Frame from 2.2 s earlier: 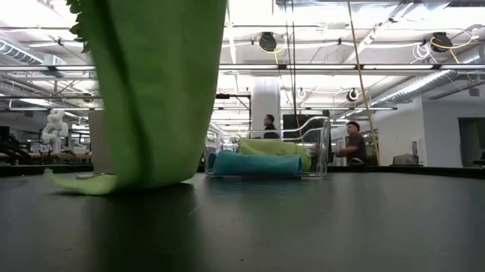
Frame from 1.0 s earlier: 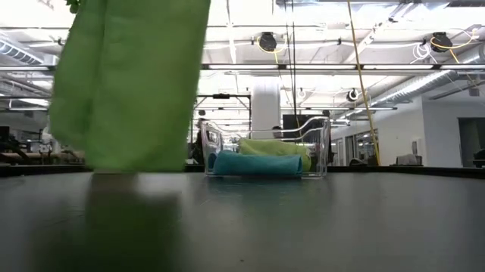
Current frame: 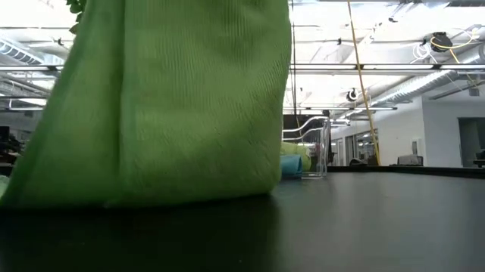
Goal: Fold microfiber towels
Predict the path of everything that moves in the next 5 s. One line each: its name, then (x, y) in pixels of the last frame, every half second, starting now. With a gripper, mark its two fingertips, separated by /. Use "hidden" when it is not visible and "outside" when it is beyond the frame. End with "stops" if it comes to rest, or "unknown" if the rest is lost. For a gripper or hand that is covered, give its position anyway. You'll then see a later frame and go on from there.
green microfiber towel: (163, 107) (151, 117) (118, 138) (120, 168) (117, 153) (117, 159) (120, 171) (124, 176) (124, 176) (125, 170) (129, 159)
left gripper: outside outside (140, 81)/(144, 74) (145, 148)/(147, 142) (118, 113)/(120, 106) (119, 126)/(121, 120) (124, 152)/(125, 146) (129, 164)/(131, 160) (131, 167)/(133, 162) (129, 128)/(131, 123) (125, 64)/(127, 57)
right gripper: outside outside (259, 52)/(256, 47) (258, 53)/(255, 48) (265, 75)/(261, 70) (284, 79)/(278, 72) (271, 104)/(267, 96) (243, 131)/(238, 123) (241, 170)/(234, 162) (245, 187)/(236, 180) (246, 187)/(237, 179)

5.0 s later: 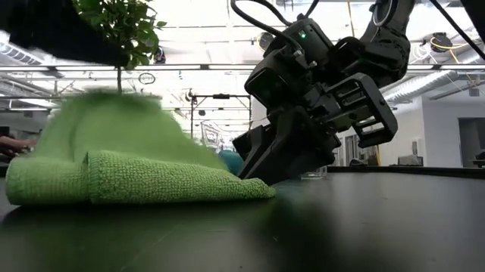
green microfiber towel: (129, 159) (136, 168) (143, 178) (146, 184) (134, 184) (100, 178) (100, 178) (100, 182) (91, 184) (85, 186) (85, 186)
left gripper: (125, 64)/(127, 57) (122, 88)/(125, 82) (120, 112)/(123, 106) (127, 153)/(131, 147) (122, 176)/(125, 171) (92, 166)/(98, 161) (164, 153)/(170, 149) (174, 173)/(181, 170) (151, 130)/(158, 124) (109, 119)/(115, 112) (58, 143)/(65, 136)
right gripper: (246, 187)/(237, 179) (249, 177)/(241, 170) (252, 167)/(245, 161) (269, 175)/(259, 166) (287, 178)/(271, 170) (299, 169)/(277, 168) (289, 166)/(270, 165) (299, 178)/(278, 175) (288, 166)/(270, 164) (273, 146)/(260, 142) (251, 117)/(245, 110)

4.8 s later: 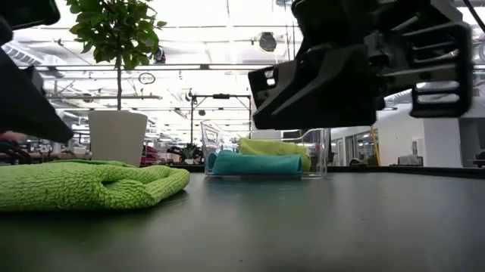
left gripper: (66, 142)/(72, 135) (55, 144)/(61, 137) outside (88, 31)/(97, 23) (85, 26)/(98, 15) (85, 24)/(99, 11) (92, 32)/(103, 19) (99, 39)/(107, 28) (93, 39)/(102, 30) (87, 38)/(97, 32) (82, 43)/(93, 39)
right gripper: (258, 127)/(254, 118) (235, 123)/(228, 117) (218, 119)/(211, 113) (226, 86)/(219, 79) (242, 82)/(234, 74) (261, 76)/(251, 67) (286, 65)/(276, 57) (312, 54)/(301, 47) (340, 45)/(329, 38) (369, 36)/(358, 28) (388, 37)/(378, 30)

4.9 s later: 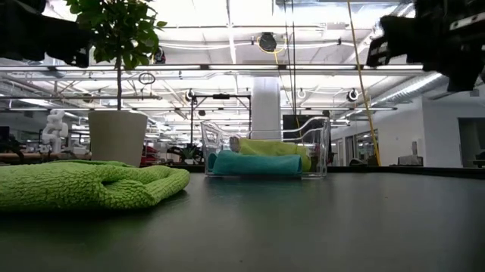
left gripper: (82, 38)/(92, 33) (82, 65)/(96, 60) (74, 66)/(87, 62) (57, 105)/(68, 99) (54, 95)/(65, 89) (46, 103)/(59, 97) (64, 122)/(77, 116) (93, 138)/(105, 133) (113, 156)/(122, 151) (113, 164)/(121, 159) (104, 168)/(115, 163)
right gripper: (391, 29)/(380, 21) (377, 70)/(366, 65) (344, 83)/(336, 78) (286, 104)/(279, 99) (251, 125)/(245, 120) (217, 130)/(211, 126) (204, 149)/(199, 146) (189, 164)/(185, 166) (184, 147)/(182, 161) (180, 133)/(175, 153) (160, 123)/(157, 147)

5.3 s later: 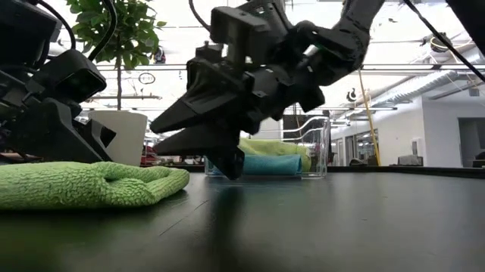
green microfiber towel: (84, 185) (84, 185) (84, 185) (83, 185) (82, 184) (80, 184) (78, 184) (77, 184) (79, 181) (86, 173) (91, 167)
left gripper: (102, 171)/(114, 165) (99, 171)/(112, 165) (105, 170)/(118, 165) (103, 170)/(116, 165) (92, 170)/(107, 165) (87, 170)/(103, 165) (85, 169)/(102, 165) (89, 170)/(107, 165) (92, 158)/(107, 153) (101, 114)/(108, 108) (80, 130)/(85, 125)
right gripper: (152, 128)/(154, 150) (169, 145)/(171, 161) (175, 160)/(179, 174) (172, 168)/(177, 178) (160, 168)/(164, 175) (155, 168)/(160, 176) (158, 168)/(163, 176) (150, 168)/(157, 177) (141, 160)/(145, 164) (138, 131)/(141, 136) (144, 107)/(147, 112)

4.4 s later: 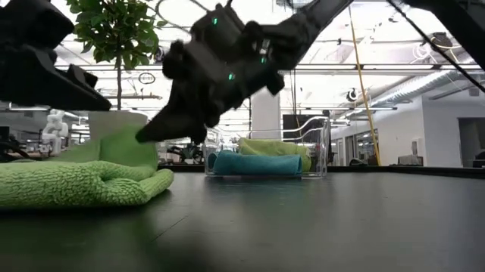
green microfiber towel: (85, 174) (90, 168) (95, 162) (96, 163) (96, 164) (97, 159) (98, 150) (100, 141) (94, 133) (85, 127) (76, 120)
left gripper: (105, 110)/(112, 105) (84, 127)/(90, 122) (64, 144)/(67, 138) (84, 130)/(89, 125) (105, 119)/(110, 113) (105, 111)/(110, 105) (89, 105)/(94, 99) (74, 99)/(78, 93) outside outside outside
right gripper: (136, 136)/(139, 141) (143, 111)/(146, 116) (149, 87)/(152, 92) (146, 87)/(149, 91) (142, 83)/(145, 87) (138, 71)/(142, 76) (134, 55)/(138, 61) (130, 39)/(134, 46) outside outside outside

